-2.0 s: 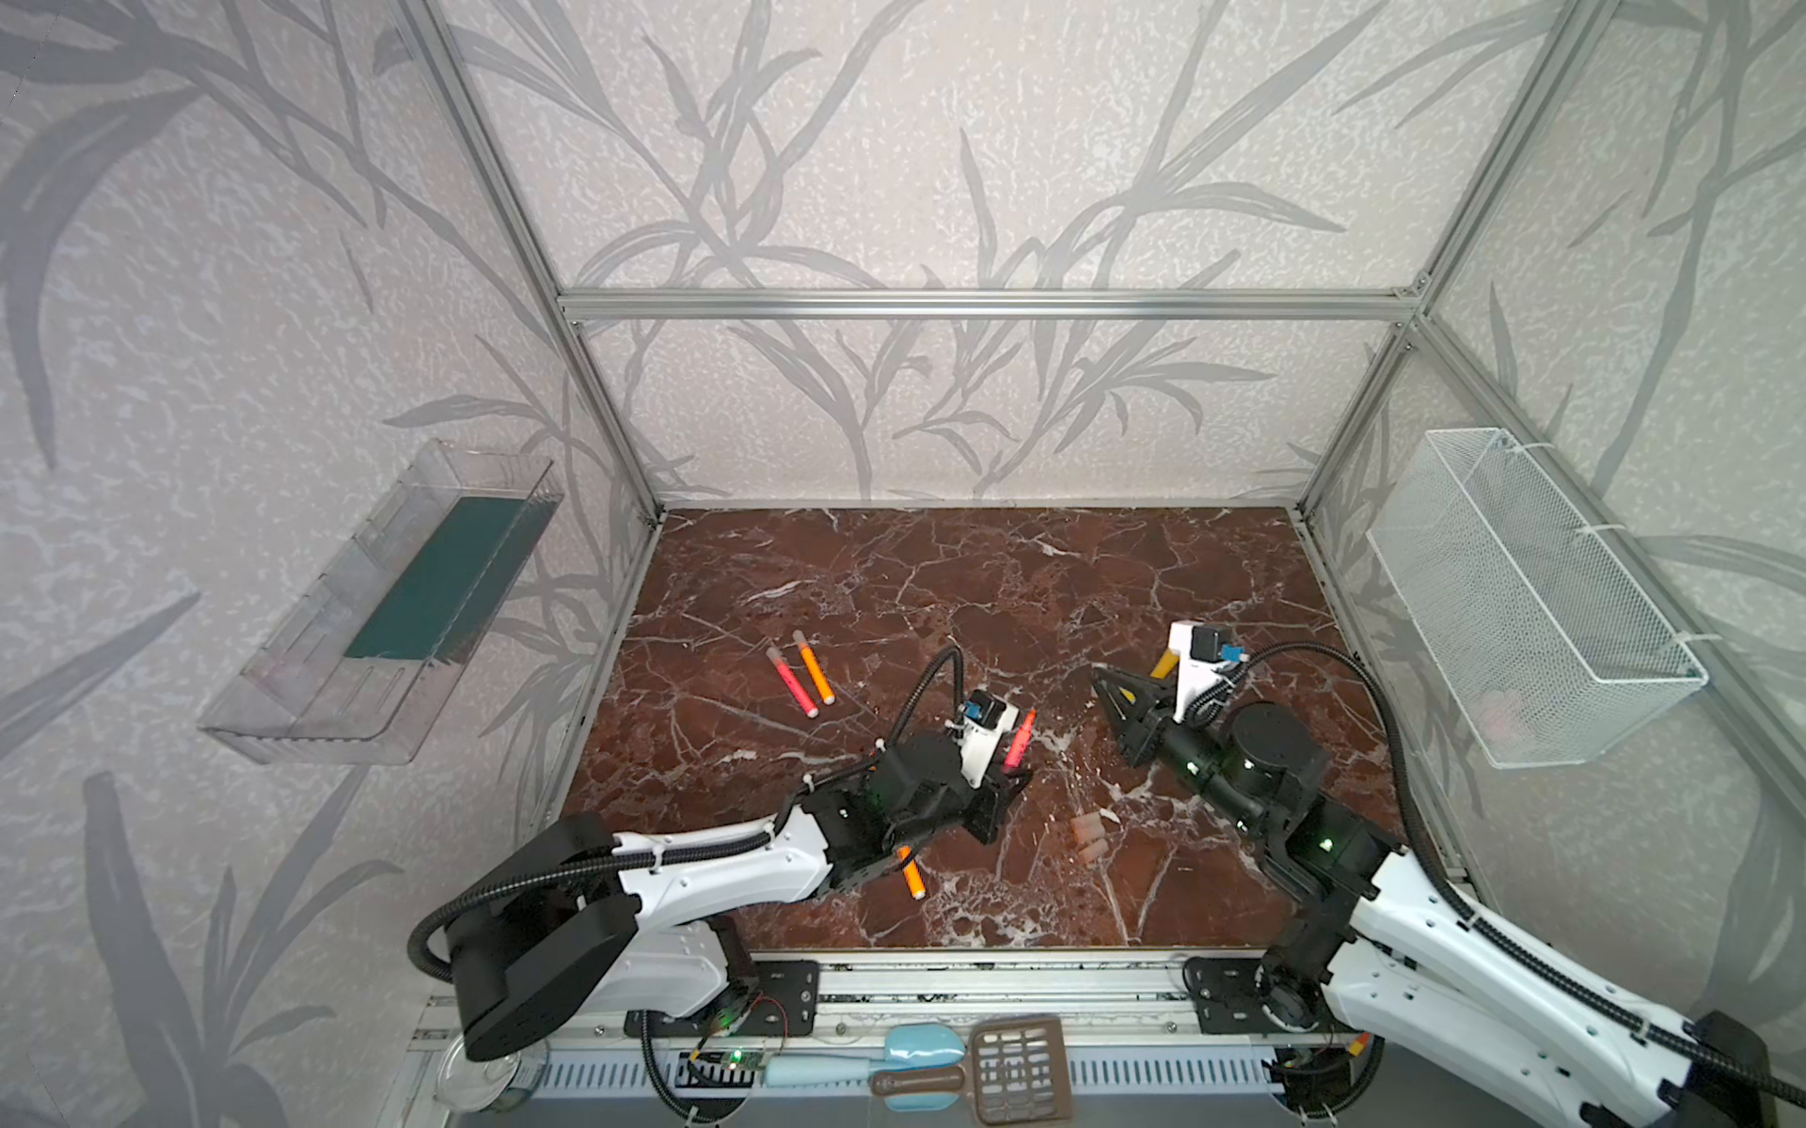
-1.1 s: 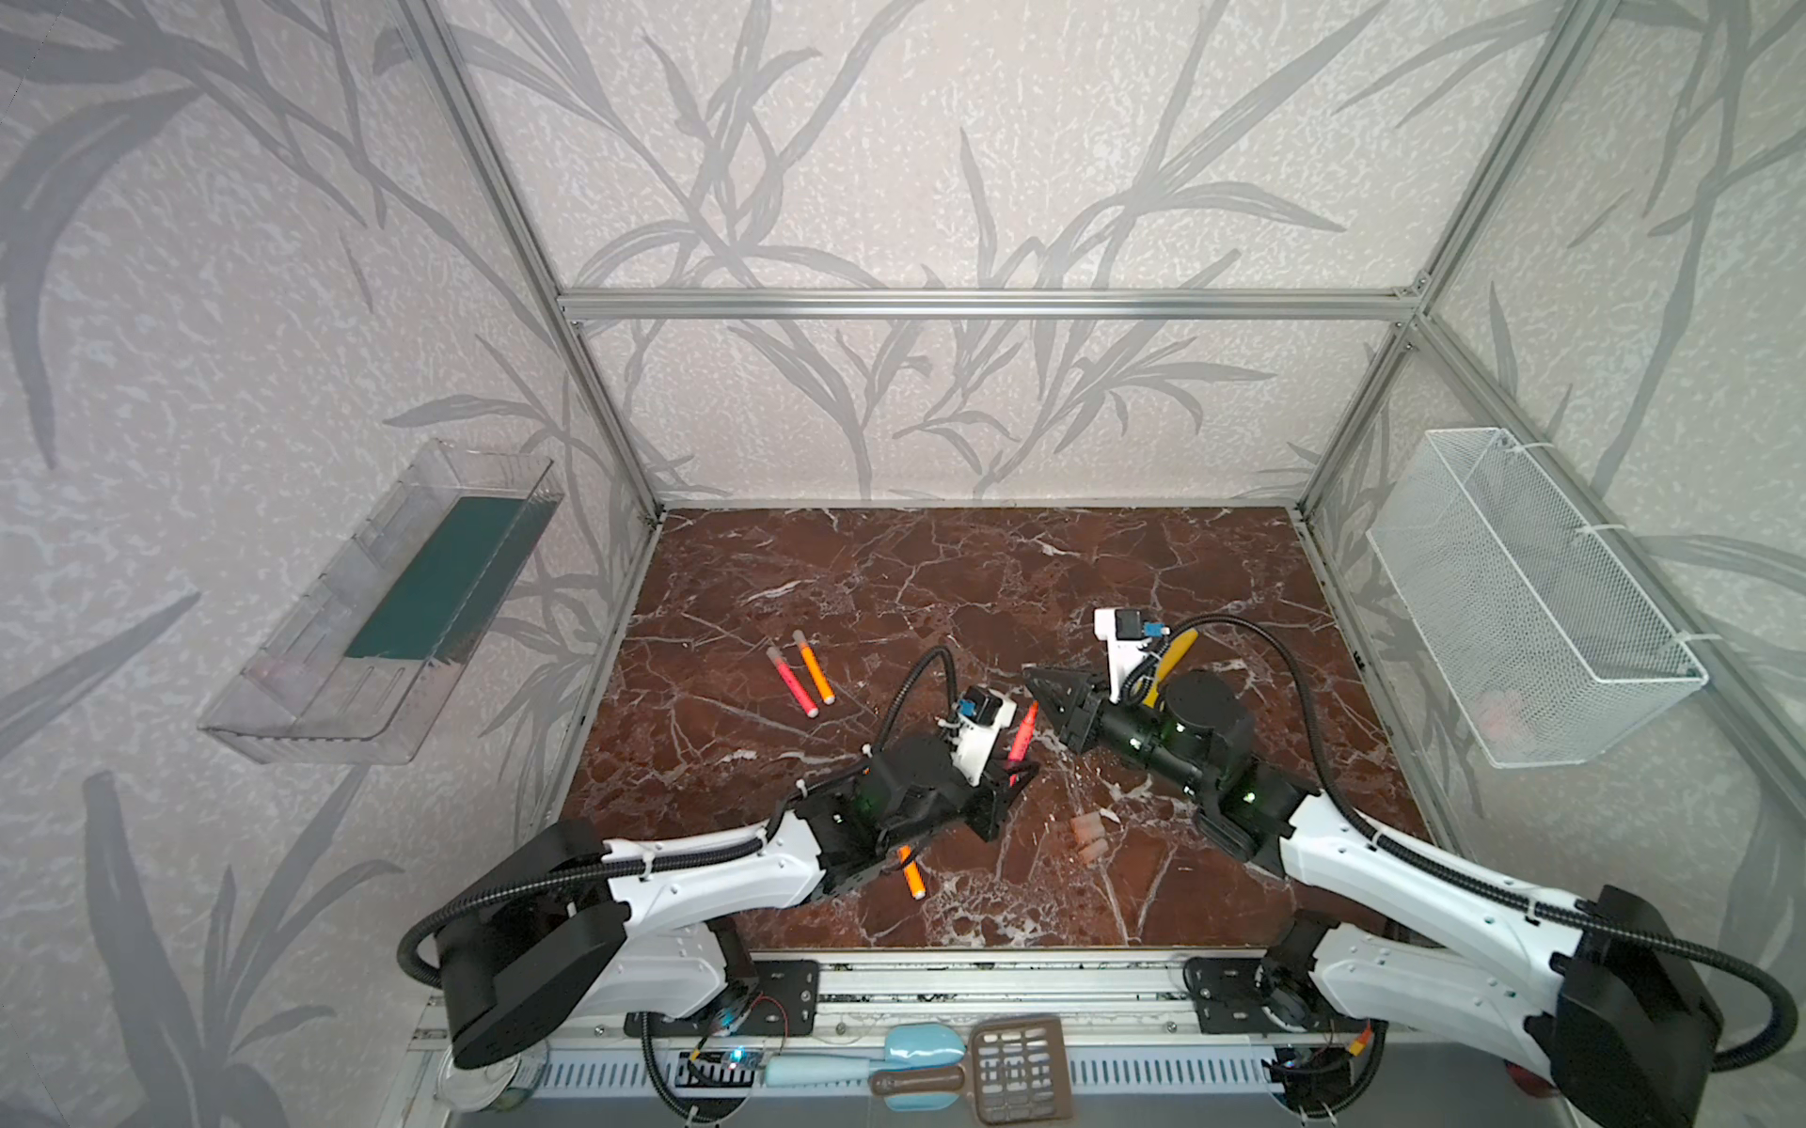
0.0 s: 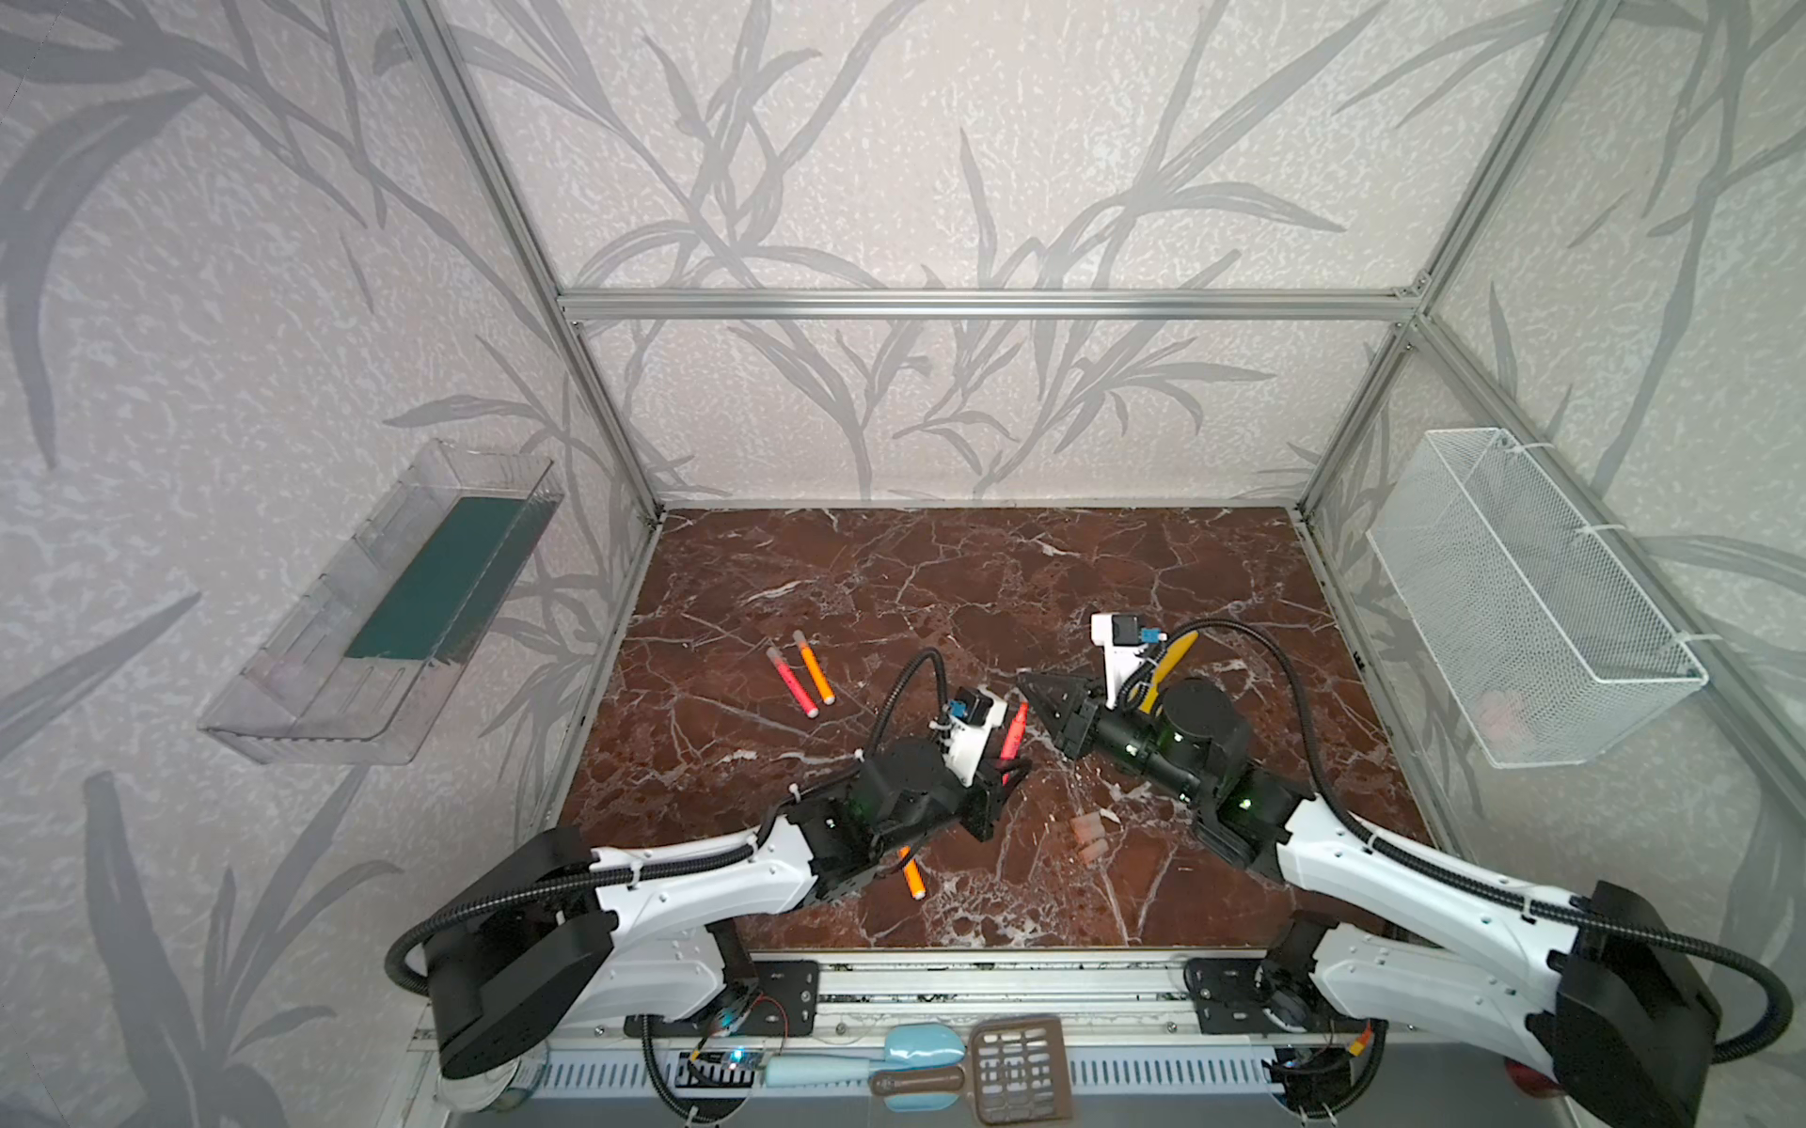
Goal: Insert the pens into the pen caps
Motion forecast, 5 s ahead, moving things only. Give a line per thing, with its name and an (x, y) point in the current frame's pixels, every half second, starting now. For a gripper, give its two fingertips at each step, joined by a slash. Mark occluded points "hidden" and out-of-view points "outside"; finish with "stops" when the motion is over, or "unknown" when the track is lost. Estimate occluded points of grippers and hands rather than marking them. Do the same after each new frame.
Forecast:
translucent pen cap: (1021, 688) (1019, 688) (1016, 688) (1011, 690) (1007, 684) (1007, 670) (1023, 700) (1035, 724) (1030, 721) (1025, 711) (1019, 692)

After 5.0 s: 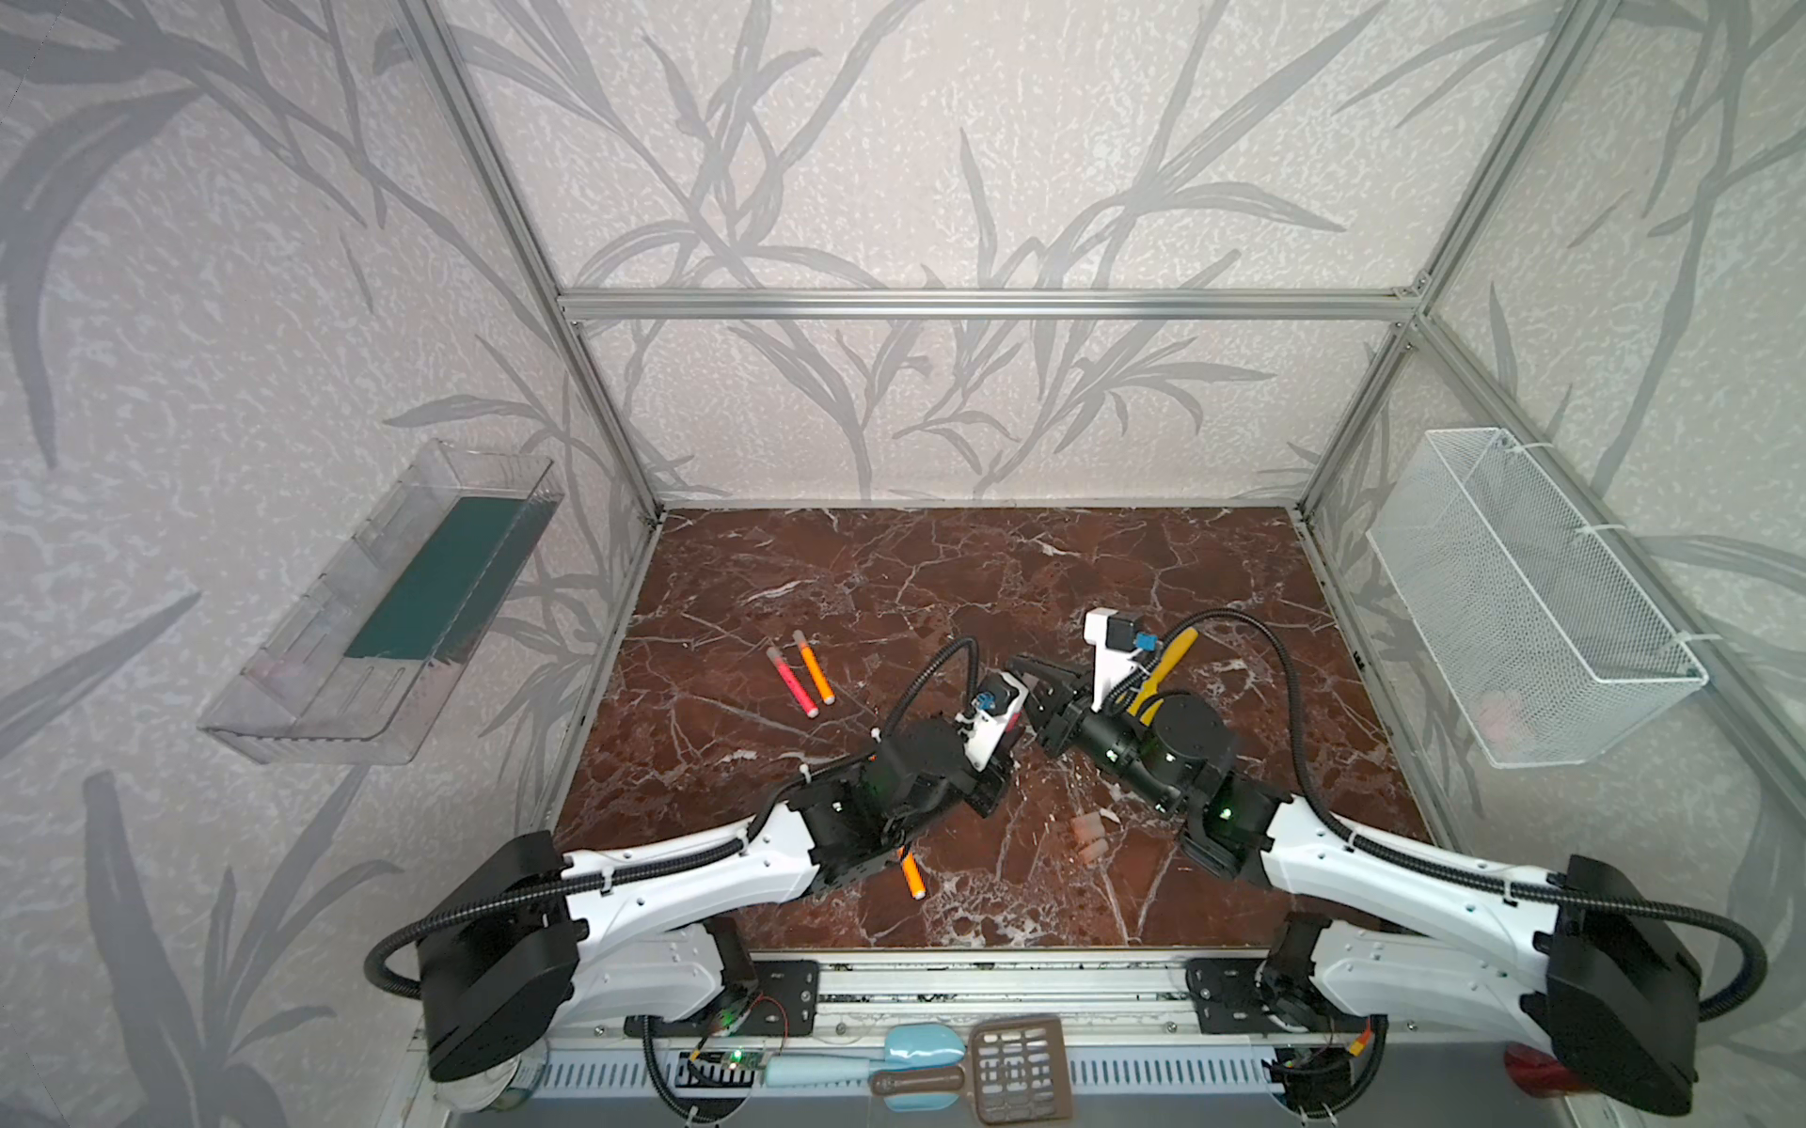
pink pen: (1005, 722) (997, 718) (988, 718) (984, 721) (982, 724) (979, 710) (976, 705) (969, 742) (964, 763) stops
translucent pen cap: (1019, 691) (1011, 689) (1004, 691) (1001, 696) (999, 698) (996, 682) (996, 677) (989, 714) (983, 737) stops
left gripper: (993, 736)/(1013, 747) (986, 730)/(1006, 742) (979, 728)/(999, 739) (975, 729)/(996, 740) (973, 729)/(996, 741) (971, 716)/(996, 724) (968, 711)/(993, 720) (958, 746)/(980, 758) (952, 768)/(972, 780) stops
right gripper: (1013, 663)/(1021, 694) (1006, 661)/(1014, 694) (999, 658)/(1007, 695) (997, 658)/(1005, 698) (999, 659)/(1004, 698) (996, 645)/(1002, 682) (993, 638)/(1002, 677) (988, 684)/(996, 719) (981, 709)/(991, 742) (976, 715)/(987, 747) (971, 721)/(982, 752)

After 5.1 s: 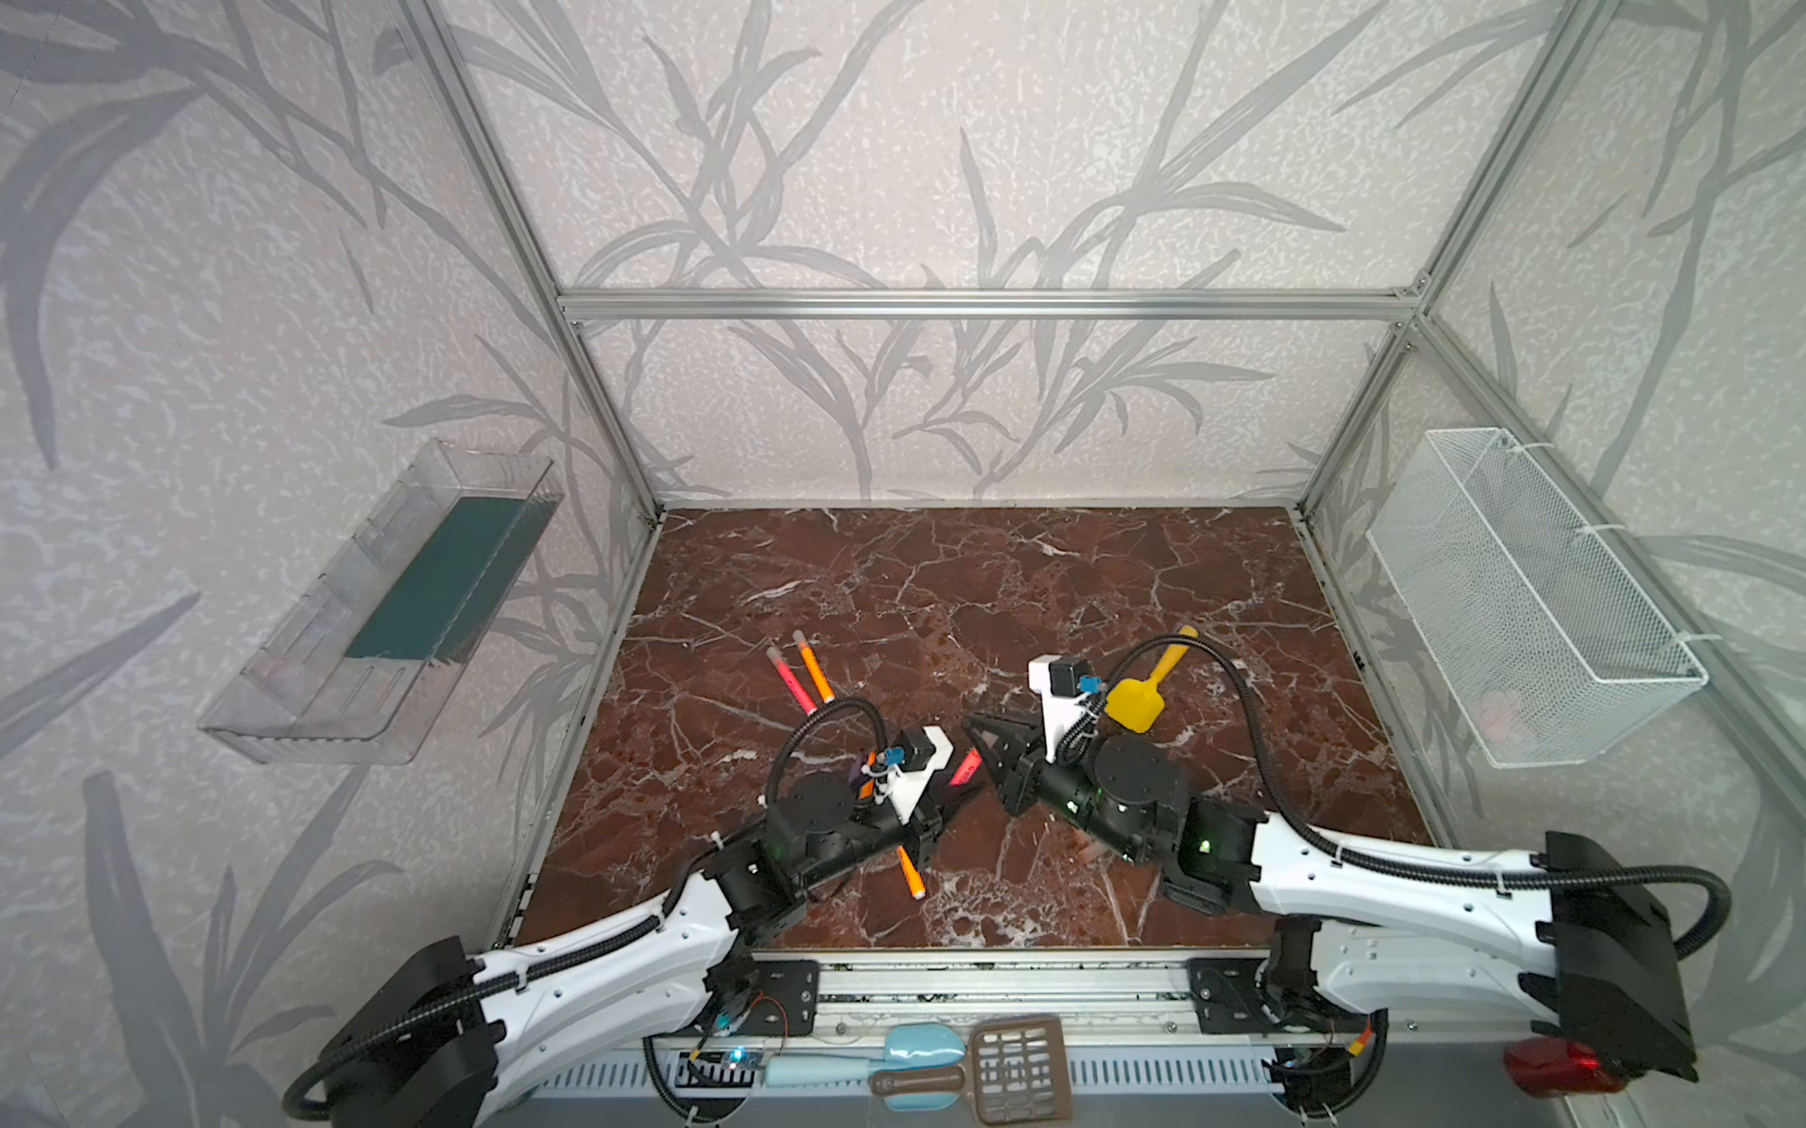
pink pen: (959, 775) (919, 730) (896, 688) (886, 666) hidden (890, 690) stops
translucent pen cap: (979, 750) (923, 696) (894, 653) (883, 632) hidden hidden (892, 651) stops
left gripper: (945, 781)/(968, 792) (909, 745)/(936, 745) (887, 704)/(914, 703) (875, 682)/(901, 682) (871, 685)/(898, 685) (861, 682)/(891, 683) (855, 714)/(884, 716) (868, 779)/(900, 779) (873, 797)/(907, 798) (875, 799)/(904, 802) (901, 777)/(921, 780)
right gripper: (971, 722)/(982, 753) (1029, 711)/(1043, 744) (1097, 703)/(1103, 735) (1143, 705)/(1141, 734) (1156, 713)/(1149, 738) stops

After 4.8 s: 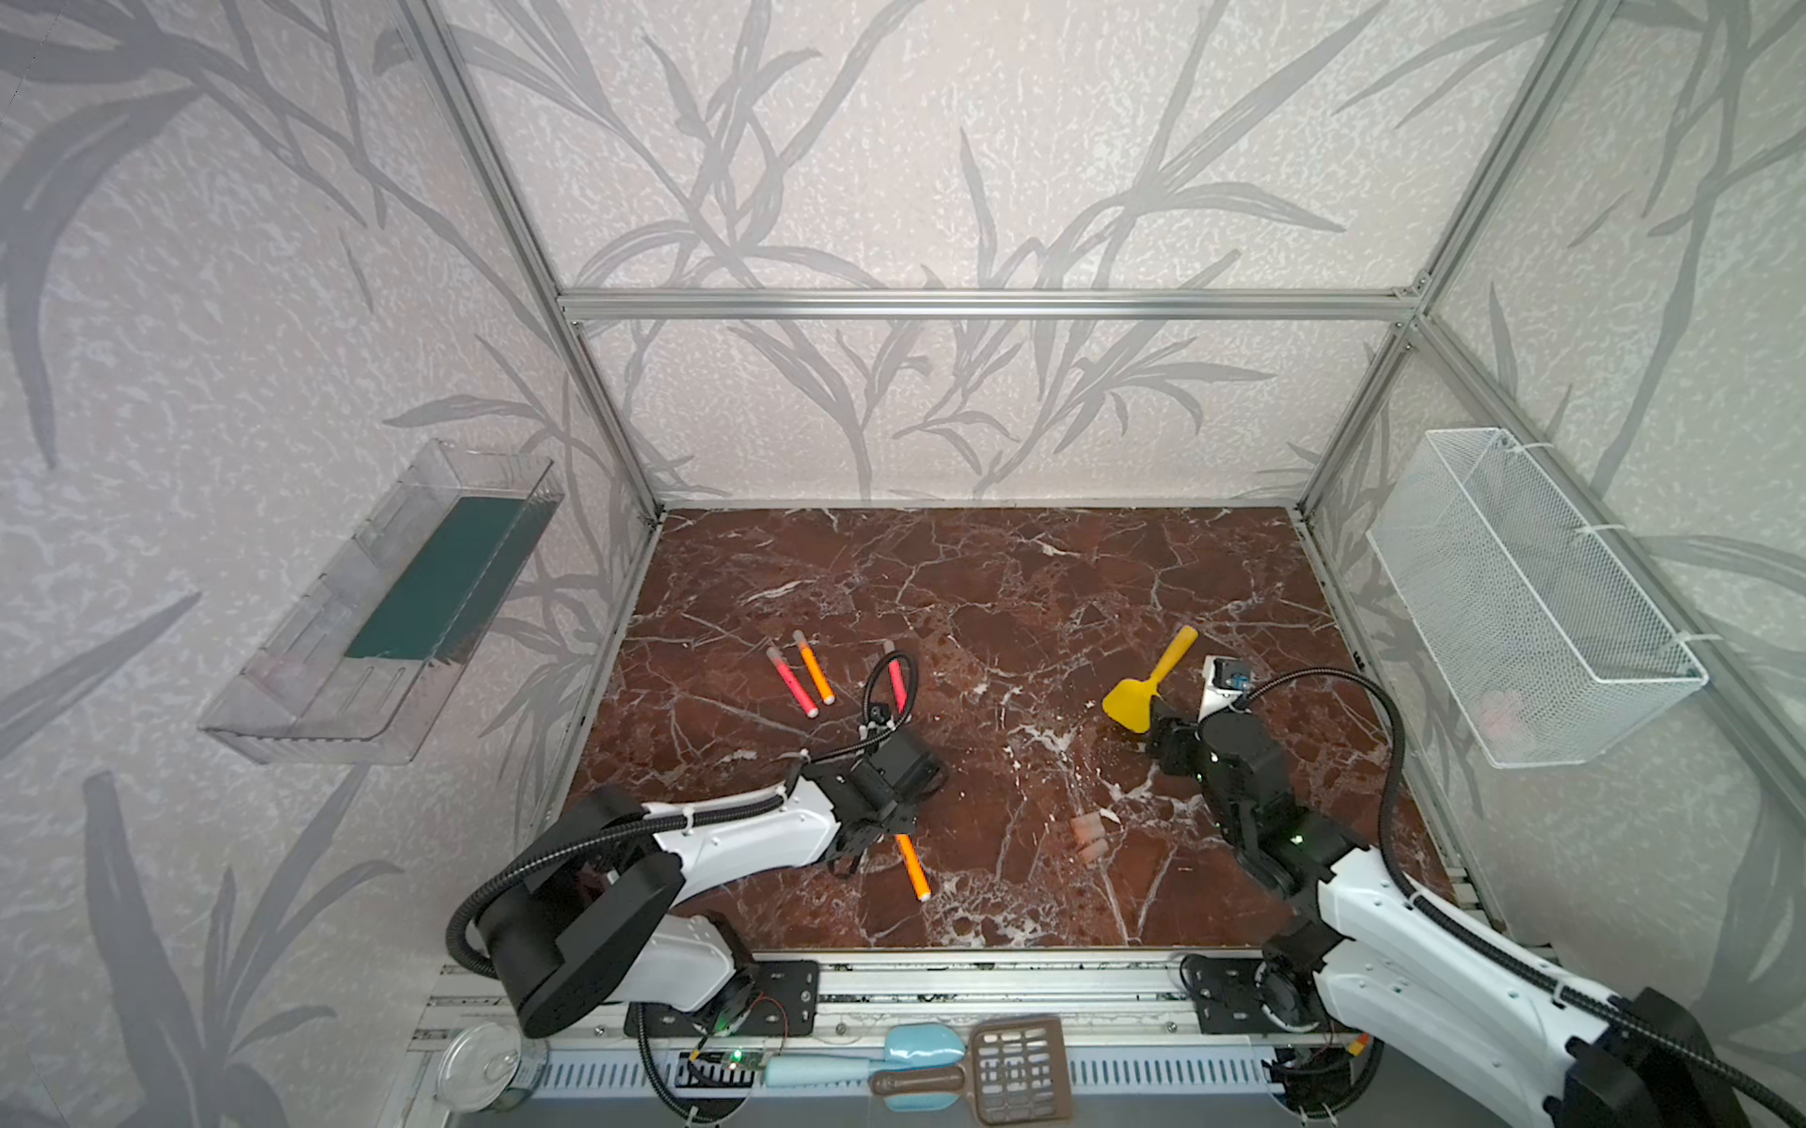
orange pen: hidden hidden (920, 701) (979, 735) (1021, 763) (1027, 765) (1027, 767) (1022, 762) (1001, 753) (962, 742) (923, 737)
left gripper: (886, 795)/(906, 798) (931, 740)/(951, 743) (917, 716)/(938, 718) (965, 745)/(984, 750) (1007, 764)/(1025, 772) (1013, 767)/(1030, 775) (1013, 767)/(1030, 775) (1008, 769)/(1026, 777) (988, 767)/(1008, 774) (952, 762)/(972, 765) (912, 759)/(937, 759)
right gripper: (1157, 722)/(1148, 744) (1152, 711)/(1146, 739) (1139, 699)/(1137, 736) (1089, 711)/(1094, 749) (1034, 736)/(1038, 765) (1017, 739)/(1025, 767) (1021, 736)/(1027, 767) (1021, 736)/(1027, 767) (1022, 738)/(1029, 769) (1023, 742)/(1035, 773) (1040, 759)/(1051, 787)

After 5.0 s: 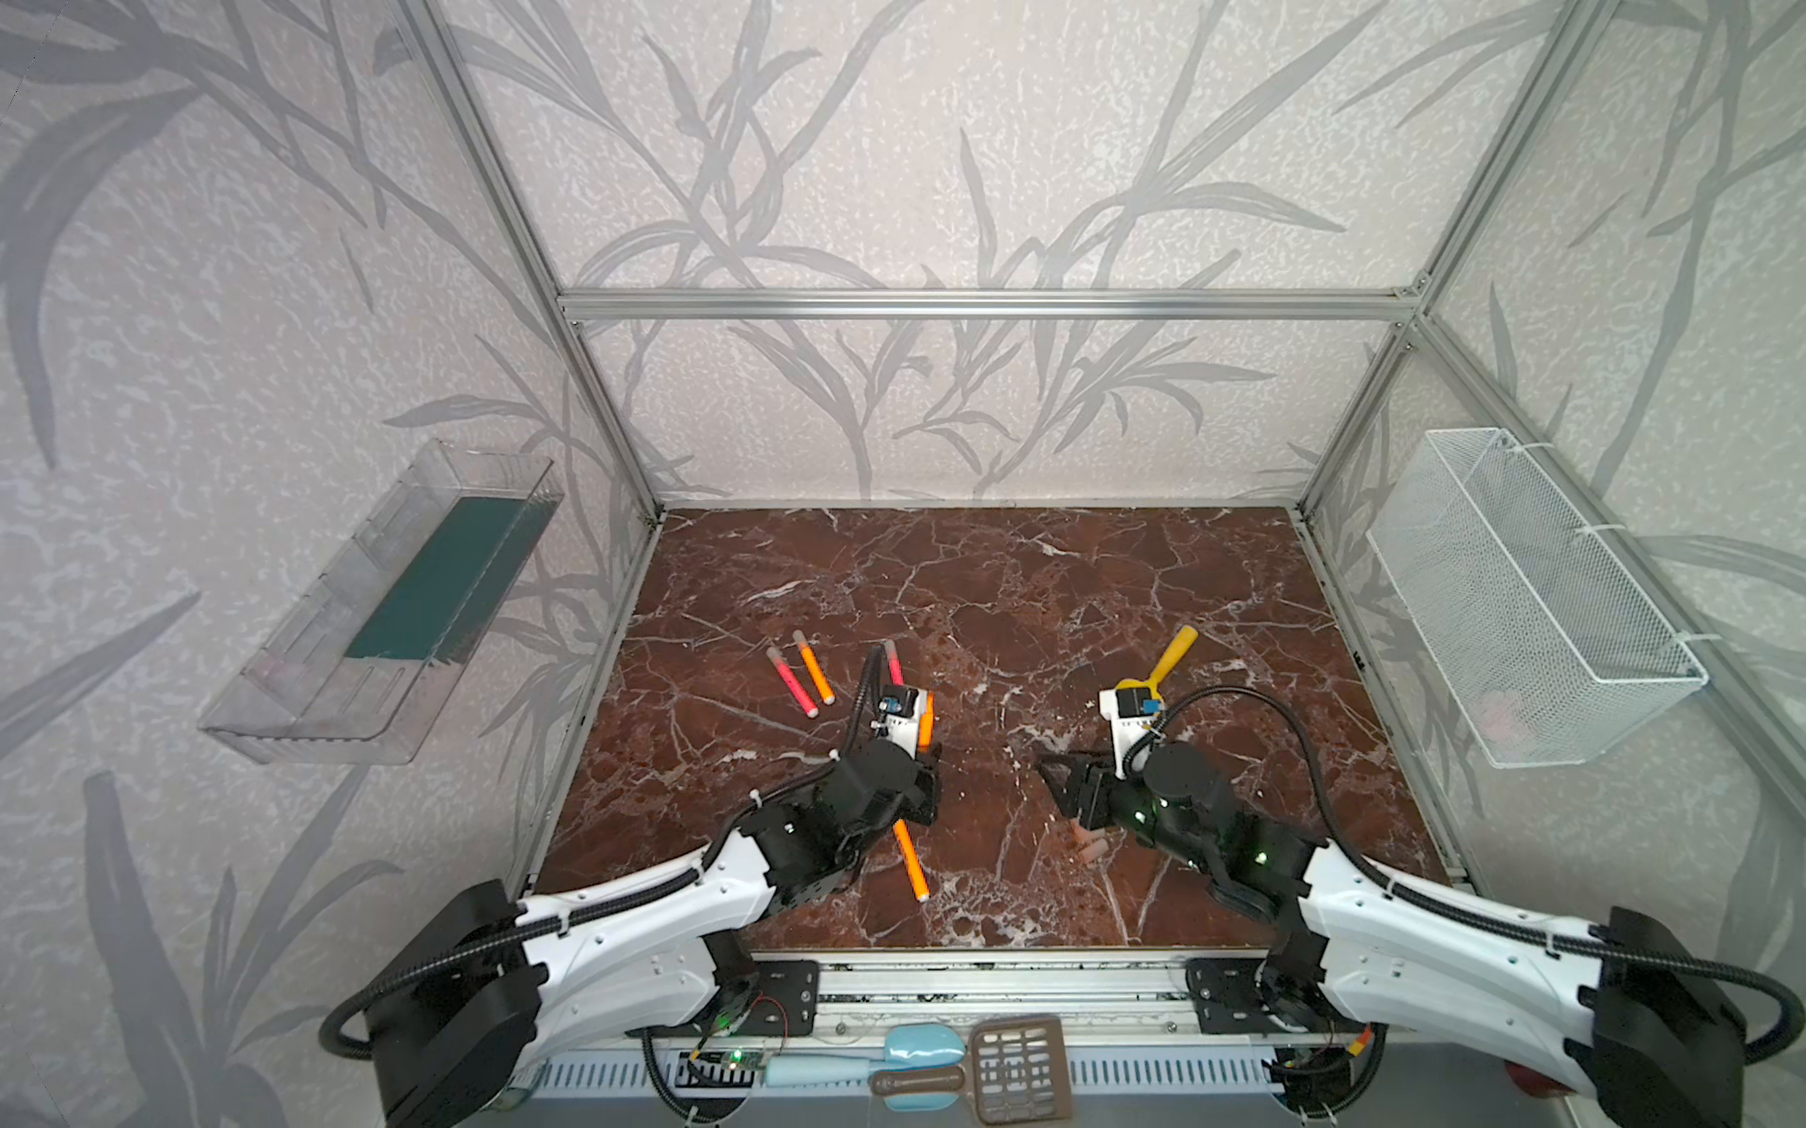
orange pen: (926, 736) (889, 753) (889, 753) (886, 753) (886, 753) (886, 753) (883, 752) stops
left gripper: (914, 759)/(940, 759) (880, 770)/(906, 767) (880, 770)/(906, 767) (878, 770)/(903, 767) (878, 770)/(903, 767) (878, 770)/(903, 767) (874, 770)/(900, 767) stops
right gripper: (1036, 753)/(1047, 781) (1101, 840)/(1112, 869) (1101, 849)/(1112, 877) (1086, 845)/(1101, 875) (1062, 842)/(1076, 870) (1021, 840)/(1036, 866) (990, 823)/(1004, 851) (954, 807)/(968, 835) (974, 831)/(988, 859) (970, 839)/(984, 867) (954, 831)/(966, 859)

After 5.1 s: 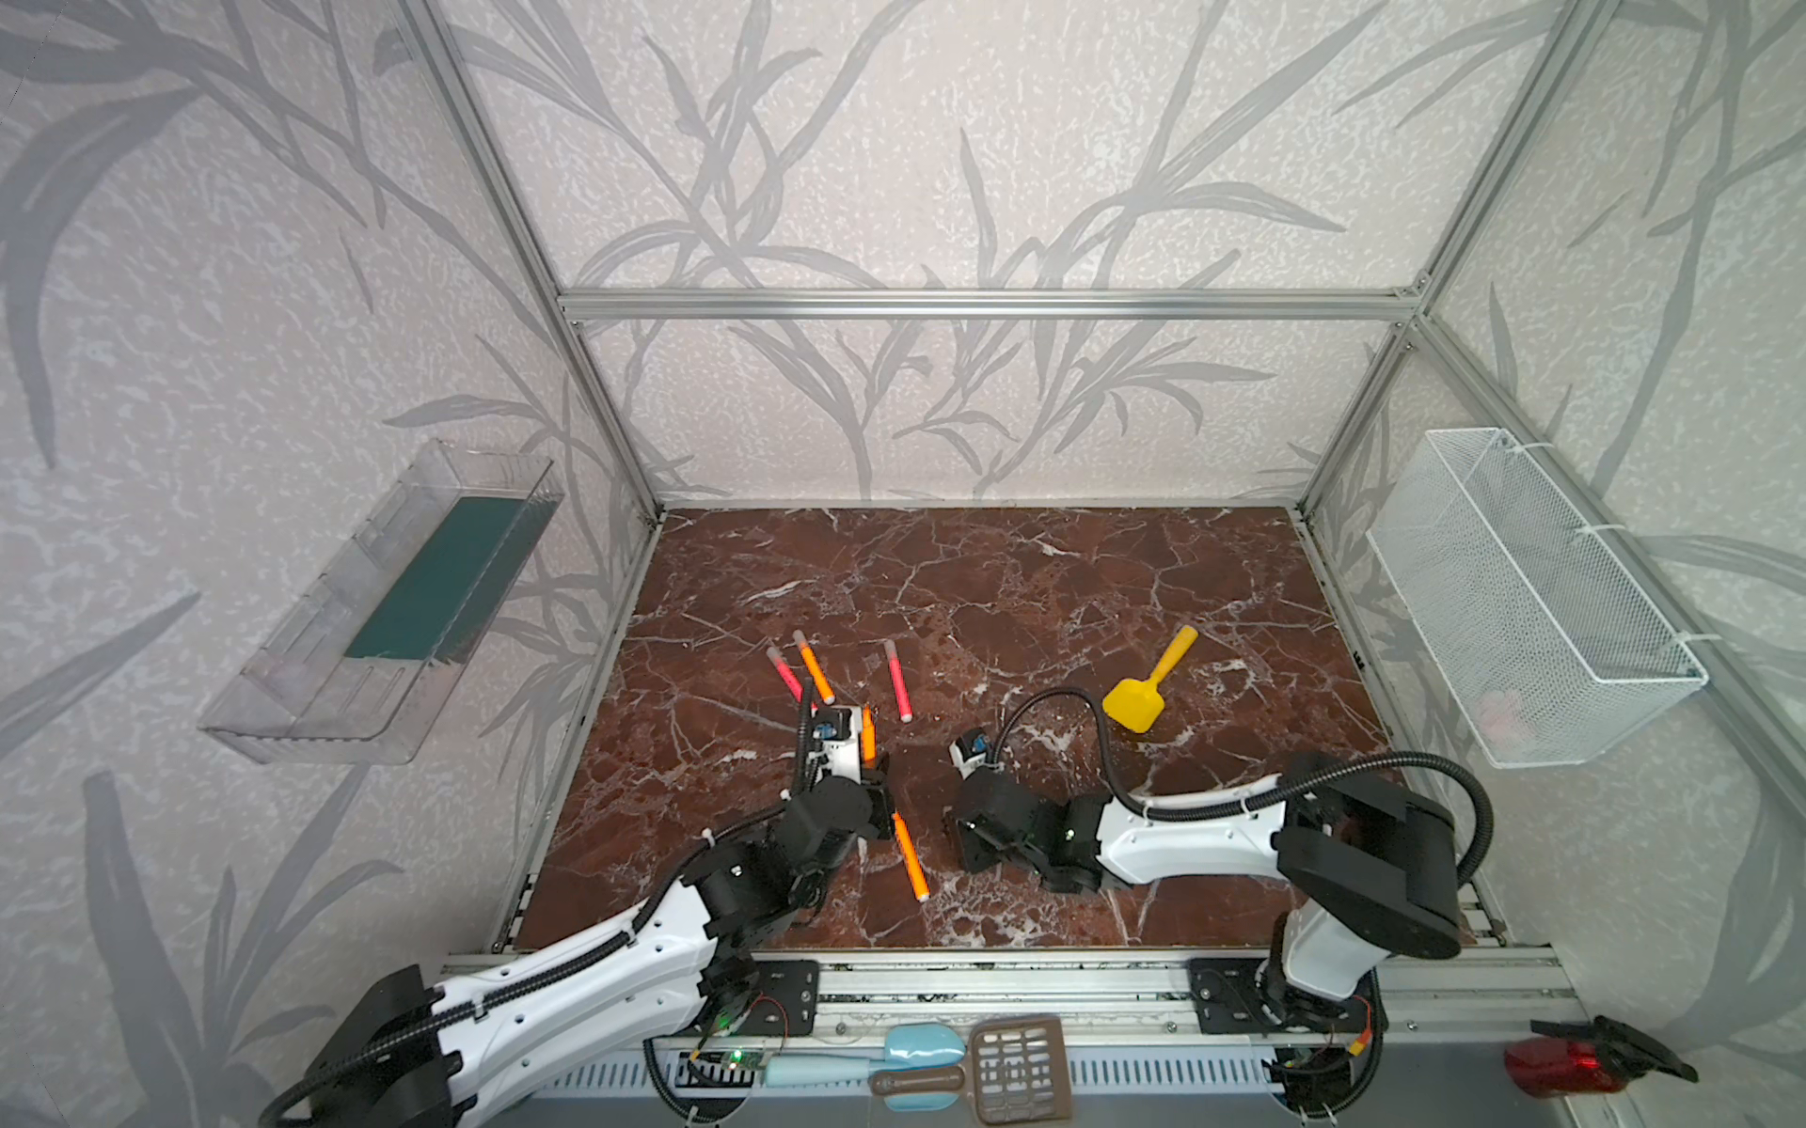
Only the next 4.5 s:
orange pen: (869, 750) (866, 750) (866, 750) (875, 755) (924, 764) (971, 774) (993, 780) stops
translucent pen cap: hidden hidden hidden hidden hidden (1086, 722) (1059, 722) (1029, 722) (1016, 720) (1010, 722)
left gripper: (861, 770)/(886, 767) (858, 770)/(883, 767) (858, 770)/(883, 767) (867, 773)/(894, 770) (914, 782)/(945, 781) (960, 792)/(994, 794) (982, 797)/(1016, 800) stops
right gripper: (951, 829)/(962, 857) (940, 818)/(951, 843) (928, 812)/(940, 835) (976, 791)/(983, 809) (1072, 738)/(1076, 756) (1094, 711)/(1099, 728) (1054, 707)/(1059, 724) (1024, 705)/(1031, 722) (1011, 703)/(1019, 720) (1004, 706)/(1013, 722)

